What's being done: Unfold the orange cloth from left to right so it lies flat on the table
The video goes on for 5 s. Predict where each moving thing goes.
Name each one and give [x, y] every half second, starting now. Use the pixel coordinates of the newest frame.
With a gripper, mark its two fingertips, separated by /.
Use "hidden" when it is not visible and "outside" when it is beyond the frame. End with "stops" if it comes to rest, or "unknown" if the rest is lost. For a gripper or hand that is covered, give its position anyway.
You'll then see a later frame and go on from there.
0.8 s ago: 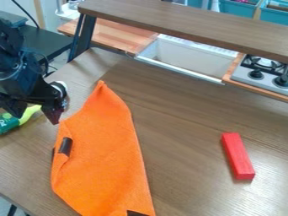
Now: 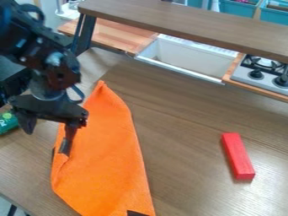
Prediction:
orange cloth: [102, 159] [102, 159] [102, 159] [102, 159] [102, 159] [102, 159] [102, 159] [101, 159] [101, 157] [104, 159] [106, 155]
black robot gripper: [29, 133]/[68, 142] [33, 134]/[71, 142] [40, 138]/[76, 147] [46, 142]/[80, 151] [47, 143]/[81, 153] [44, 145]/[78, 155] [43, 148]/[71, 157] [50, 150]/[63, 154] [55, 141]/[63, 144] [85, 125]/[94, 128] [132, 113]/[141, 115]

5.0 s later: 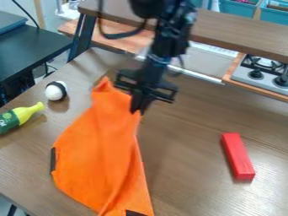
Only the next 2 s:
orange cloth: [106, 155] [126, 155] [140, 155] stops
black robot gripper: [132, 113]/[141, 115] [175, 116]/[184, 117] [207, 123]/[216, 122] [208, 131]/[217, 130] [192, 130]/[216, 131]

